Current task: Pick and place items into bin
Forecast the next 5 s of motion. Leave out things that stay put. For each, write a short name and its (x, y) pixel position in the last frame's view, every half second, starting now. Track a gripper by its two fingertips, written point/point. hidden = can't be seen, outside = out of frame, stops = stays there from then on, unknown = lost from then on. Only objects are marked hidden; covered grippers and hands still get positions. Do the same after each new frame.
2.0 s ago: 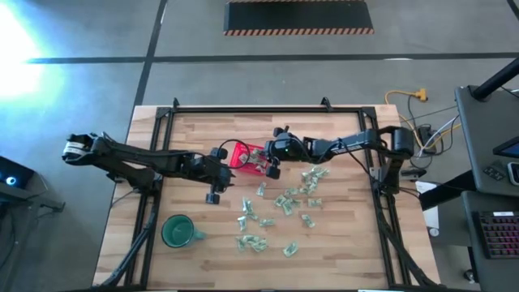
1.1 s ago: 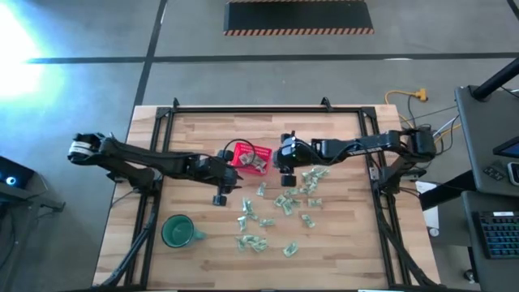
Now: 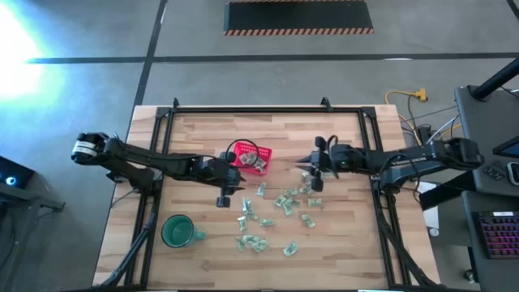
green wrapped candy: (246, 204) (246, 204) (246, 204) (246, 204) (246, 204) (246, 202) (250, 182) (252, 163) (254, 158) stops
robot's left gripper: (245, 181)/(245, 187) (244, 193)/(242, 199) (244, 200)/(242, 205) (247, 199)/(244, 205) (247, 199)/(245, 204) (244, 199)/(244, 200) (244, 189)/(244, 189) (244, 157)/(244, 157) (244, 152)/(244, 152) stops

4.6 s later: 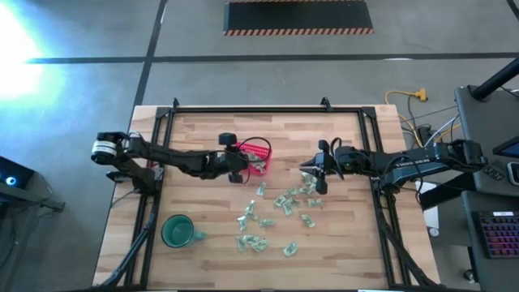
green wrapped candy: (292, 191) (292, 191) (292, 191) (292, 191) (292, 191) (288, 190) (285, 188) (281, 186) (268, 171) (258, 159) (256, 161)
robot's left gripper: (244, 149)/(245, 153) (246, 152)/(247, 158) (249, 167)/(250, 173) (255, 198)/(252, 205) (240, 185)/(239, 193) (227, 177)/(225, 185) stops
robot's right gripper: (300, 168)/(300, 166) (300, 170)/(301, 167) (301, 177)/(301, 174) (293, 187)/(293, 181) (291, 190)/(291, 184) (291, 192)/(291, 188) (291, 190)/(291, 189) (283, 186)/(283, 186) (266, 163)/(266, 163) (258, 157)/(258, 157) (260, 158)/(261, 153)

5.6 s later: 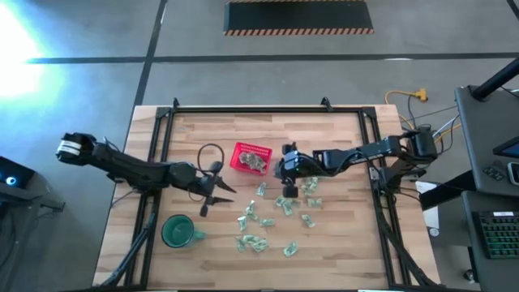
green wrapped candy: (242, 222) (242, 222) (242, 222) (242, 222) (243, 222) (243, 221) (245, 206) (246, 170) (246, 158) stops
robot's left gripper: (236, 193)/(234, 200) (240, 195)/(238, 202) (238, 208)/(235, 215) (244, 219)/(241, 225) (244, 220)/(241, 226) (244, 220)/(243, 222) (245, 209)/(245, 209) (243, 164)/(243, 164) (242, 155)/(242, 157) stops
robot's right gripper: (274, 176)/(274, 171) (282, 191)/(282, 187) (284, 193)/(284, 190) (284, 193)/(284, 190) (284, 193)/(284, 190) (284, 193)/(284, 190) (284, 193)/(284, 190) (285, 193)/(284, 191) (285, 193)/(285, 191) (286, 196)/(286, 194) (281, 203)/(280, 200)

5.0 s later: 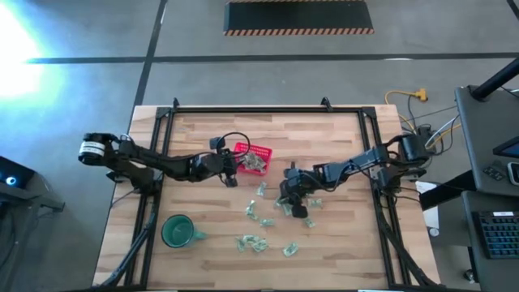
green wrapped candy: (281, 200) (281, 200) (280, 202) (278, 202) (273, 190) (265, 165) (258, 158) (256, 161) stops
robot's left gripper: (241, 153)/(243, 159) (241, 153)/(243, 159) (241, 153)/(244, 159) (241, 153)/(243, 159) (242, 153)/(243, 159) (241, 152)/(243, 159) (241, 152)/(243, 158) (240, 152)/(242, 158) (241, 153)/(242, 160) (248, 175)/(248, 182) (250, 195)/(248, 201)
robot's right gripper: (281, 203)/(280, 200) (280, 209)/(278, 201) (279, 209)/(277, 202) (276, 205)/(276, 205) (268, 194)/(268, 194) (262, 164)/(262, 164) (258, 157)/(258, 157) (258, 158)/(259, 155) (270, 162)/(271, 156) (294, 174)/(294, 170) (297, 175)/(297, 172)

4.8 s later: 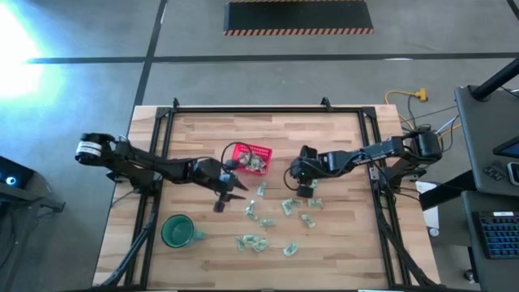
green wrapped candy: (251, 207) (251, 207) (251, 207) (251, 207) (252, 201) (255, 185) (256, 167) (254, 160) stops
robot's left gripper: (248, 191)/(246, 197) (250, 193)/(250, 200) (253, 199)/(253, 206) (256, 201)/(255, 208) (255, 205)/(255, 205) (261, 198)/(261, 198) (253, 157)/(253, 157) (248, 153)/(248, 153) (247, 152)/(249, 157) (245, 166)/(247, 171) (245, 168)/(246, 173)
robot's right gripper: (296, 175)/(297, 172) (296, 175)/(297, 172) (296, 175)/(296, 172) (295, 175)/(295, 172) (295, 175)/(295, 172) (294, 175)/(295, 172) (294, 175)/(294, 172) (294, 175)/(294, 172) (293, 176)/(293, 174) (293, 193)/(293, 191) (295, 200)/(295, 198)

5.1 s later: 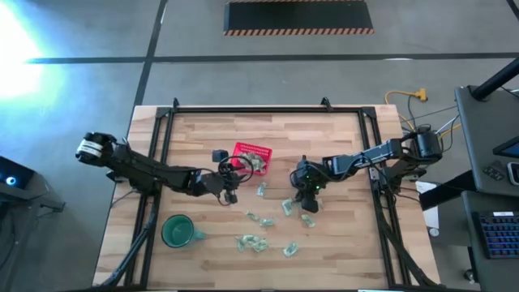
green wrapped candy: (294, 202) (294, 202) (293, 201) (284, 187) (268, 158) (264, 151) (260, 152) (258, 158) stops
robot's left gripper: (245, 167)/(246, 172) (244, 166)/(245, 171) (244, 166)/(245, 171) (244, 166)/(245, 171) (243, 165)/(245, 170) (243, 165)/(244, 170) (243, 165)/(244, 170) (243, 166)/(244, 171) (247, 201)/(246, 206) (253, 213)/(251, 217) (252, 212)/(250, 216)
robot's right gripper: (296, 201)/(296, 198) (298, 204)/(298, 199) (299, 202)/(299, 202) (288, 189)/(288, 189) (272, 158)/(272, 158) (269, 153)/(269, 153) (264, 154)/(264, 154) (262, 156)/(264, 151) (277, 171)/(277, 166) (288, 175)/(288, 173) (290, 175)/(290, 172)

